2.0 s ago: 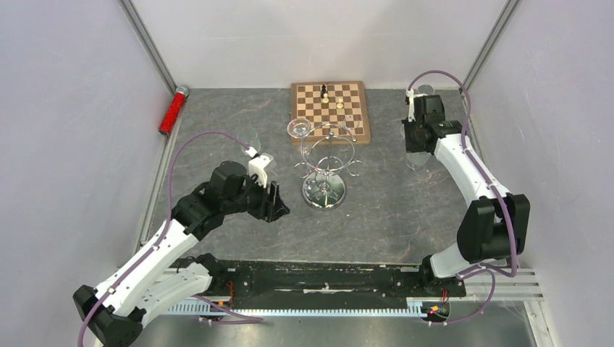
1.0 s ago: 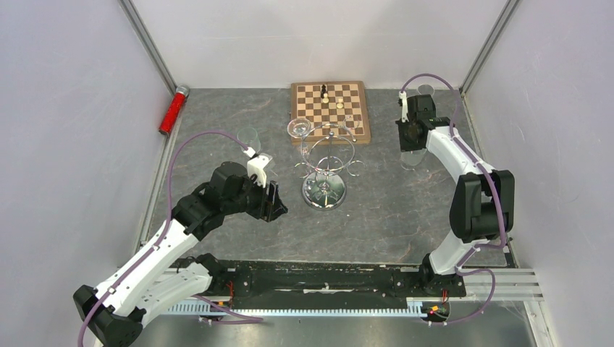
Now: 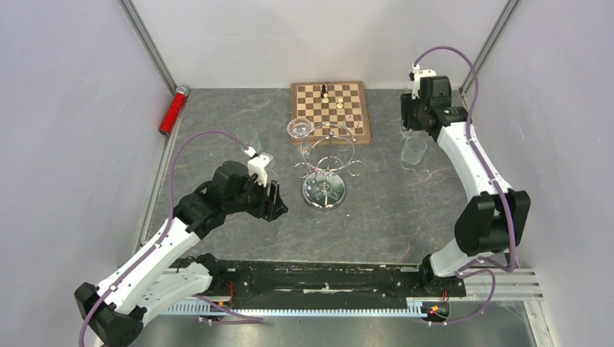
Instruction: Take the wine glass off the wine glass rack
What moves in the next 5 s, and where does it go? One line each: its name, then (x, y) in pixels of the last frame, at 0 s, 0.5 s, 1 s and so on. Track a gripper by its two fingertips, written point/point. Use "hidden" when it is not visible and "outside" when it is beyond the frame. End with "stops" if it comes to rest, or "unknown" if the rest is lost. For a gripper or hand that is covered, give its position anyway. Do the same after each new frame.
robot's left gripper: (273, 202)/(287, 208) (273, 195)/(290, 203) (280, 171)/(297, 179) (282, 149)/(298, 151) (277, 130)/(290, 126) (279, 126)/(288, 119) (286, 133)/(292, 126) (290, 128)/(293, 123) (293, 127)/(294, 124) stops
robot's right gripper: (407, 123)/(423, 121) (395, 121)/(413, 118) (383, 130)/(401, 127) (376, 141)/(393, 135) (375, 154)/(390, 146) (375, 159)/(389, 151) (374, 160)/(386, 152) stops

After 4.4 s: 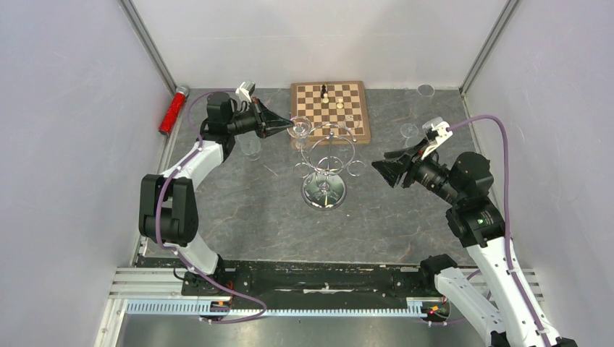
clear wine glass: (300, 135) (300, 134) (300, 134) (299, 132) (296, 130) (293, 122) (290, 122) (284, 133) (286, 158) (291, 188) (302, 207)
robot's left gripper: (293, 124)/(293, 124) (293, 123)/(293, 123) (293, 122)/(293, 122) (292, 121)/(292, 121) (289, 118)/(289, 118) (285, 110)/(285, 110) (282, 111)/(282, 111) (274, 123)/(274, 123) (279, 150)/(279, 150) (286, 179)/(286, 179) (302, 210)/(302, 210)
robot's right gripper: (373, 161)/(384, 154) (373, 161)/(384, 154) (374, 161)/(384, 154) (374, 161)/(384, 154) (373, 161)/(384, 154) (373, 161)/(383, 154) (366, 165)/(378, 154) (360, 167)/(370, 156) (350, 175)/(357, 165) (336, 187)/(343, 177) (328, 197)/(336, 191)

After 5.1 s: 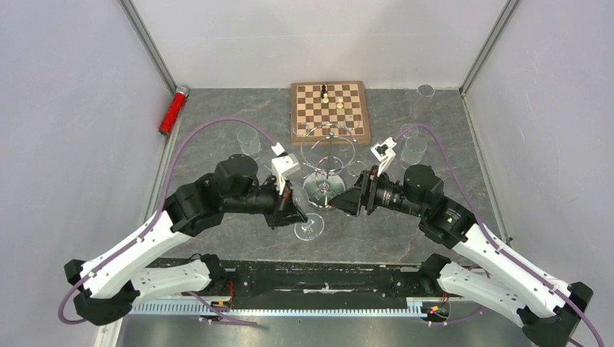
clear wine glass: (305, 213) (322, 221) (335, 225) (344, 228) (347, 229) (347, 229) (347, 229) (345, 226) (343, 218) (345, 206) (350, 197)
robot's left gripper: (307, 217)/(307, 217) (324, 230)/(324, 230) (341, 242)/(341, 242) (351, 244)/(351, 244) (354, 244)/(354, 244) (355, 246)/(355, 246) (356, 244)/(358, 250) (354, 242)/(358, 252) (344, 227)/(351, 241) (329, 206)/(345, 224) (312, 175)/(327, 183)
robot's right gripper: (329, 201)/(338, 196) (334, 210)/(343, 207) (335, 222)/(345, 219) (336, 232)/(345, 229) (336, 234)/(340, 233) (337, 233)/(339, 233) (340, 234)/(340, 234) (342, 235)/(343, 235) (345, 229)/(345, 229) (351, 220)/(352, 219) (360, 209)/(361, 208)

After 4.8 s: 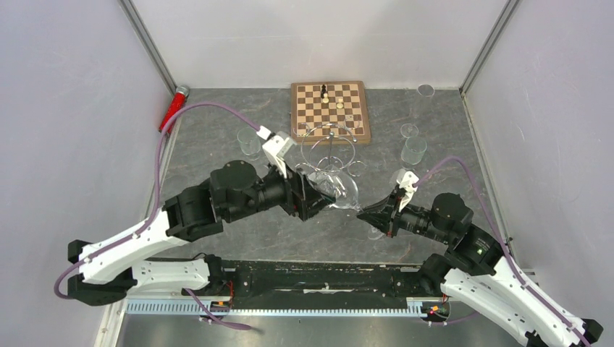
clear wine glass: (347, 198) (354, 195) (353, 193) (349, 188) (347, 187) (345, 189) (343, 193) (336, 202) (303, 200) (271, 196) (258, 183)
robot's left gripper: (318, 185)/(335, 197) (309, 170)/(322, 172) (309, 170)/(319, 169) (312, 174)/(320, 173) (312, 176)/(316, 175) (314, 177)/(314, 177) (311, 181)/(311, 181) (306, 186)/(306, 186) (279, 195)/(279, 195) (247, 185)/(247, 185) (240, 172)/(240, 172)
robot's right gripper: (357, 212)/(358, 211) (363, 206)/(364, 205) (362, 200)/(362, 199) (357, 195)/(358, 194) (357, 192)/(357, 191) (356, 193)/(357, 191) (358, 185)/(363, 174) (361, 183)/(367, 171) (361, 180)/(368, 168) stops

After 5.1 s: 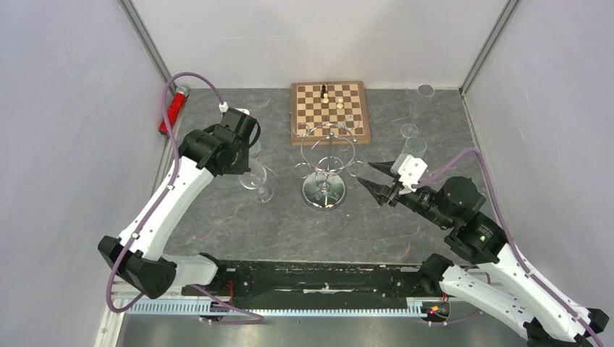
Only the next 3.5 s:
clear wine glass: (256, 179) (249, 171) (245, 168) stops
robot's left gripper: (237, 168)/(237, 168) (231, 159)/(231, 159) (226, 155)/(226, 155) (226, 156)/(226, 156) (225, 156)/(229, 156) (216, 151)/(237, 150) (219, 142)/(243, 140) (235, 142)/(256, 143)
robot's right gripper: (357, 176)/(367, 162) (359, 171)/(370, 158) (359, 171)/(371, 158) (358, 172)/(370, 158) (356, 173)/(370, 158) (356, 173)/(375, 153) (359, 165)/(388, 142) (375, 157)/(409, 143)

